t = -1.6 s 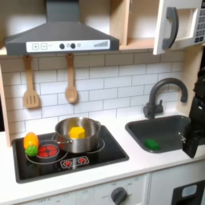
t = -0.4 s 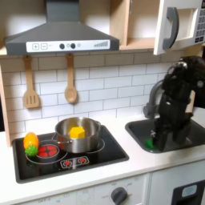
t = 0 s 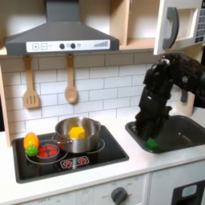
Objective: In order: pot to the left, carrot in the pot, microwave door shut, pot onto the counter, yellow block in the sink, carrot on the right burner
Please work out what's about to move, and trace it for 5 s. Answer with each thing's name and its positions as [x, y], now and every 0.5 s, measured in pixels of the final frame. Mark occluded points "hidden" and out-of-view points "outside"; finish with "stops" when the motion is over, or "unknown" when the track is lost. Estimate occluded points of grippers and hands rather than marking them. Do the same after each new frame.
gripper: [148, 133] [126, 118] [110, 100] [96, 83] [87, 72] [81, 64] [79, 55] [78, 53] [79, 53] [80, 49] [78, 48]

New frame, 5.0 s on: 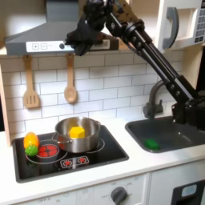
gripper: [78, 48] [78, 49] [81, 54] [88, 59] [92, 68] [89, 61] [83, 54] [78, 48] [76, 48] [75, 49] [75, 48]

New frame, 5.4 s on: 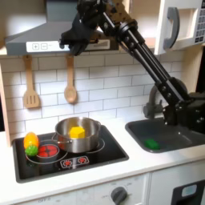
gripper: [75, 49] [83, 57] [88, 69] [93, 86] [95, 99] [102, 107] [106, 111] [102, 116] [99, 120] [101, 123] [99, 128]

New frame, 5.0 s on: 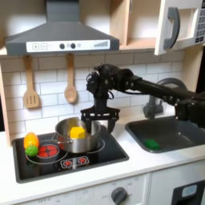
steel pot: [78, 135] [78, 135] [78, 135] [76, 137] [72, 137] [66, 138] [63, 140] [61, 141] stops
yellow block: [77, 133] [77, 133] [77, 133] [77, 135] [73, 135] [67, 136] [64, 138] [61, 139] stops
gripper: [99, 128] [98, 131] [98, 134] [98, 132] [93, 128] [87, 130] [83, 130] [83, 130] [77, 116] [62, 113] [48, 118]

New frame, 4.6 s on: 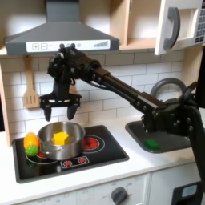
steel pot: [61, 141] [61, 141] [61, 141] [61, 141] [61, 141] [61, 141] [62, 140] [65, 140] [70, 138] stops
yellow block: [61, 139] [61, 139] [61, 139] [61, 139] [61, 139] [61, 139] [62, 138] [65, 138] [70, 137] [72, 136] [72, 136]
gripper: [59, 114] [45, 119] [34, 122] [26, 126] [22, 130] [20, 133] [20, 136] [26, 136] [30, 137] stops

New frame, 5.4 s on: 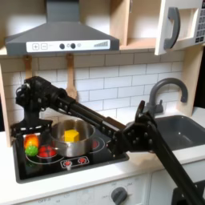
toy carrot: [31, 144] [31, 144] [29, 143] [30, 142] [27, 142] [28, 142] [28, 143] [30, 142] [31, 141] [33, 141] [34, 141]
gripper: [31, 141] [31, 140] [30, 138] [32, 137] [31, 135] [28, 143] [29, 142] [29, 143] [30, 143] [31, 144] [33, 143]

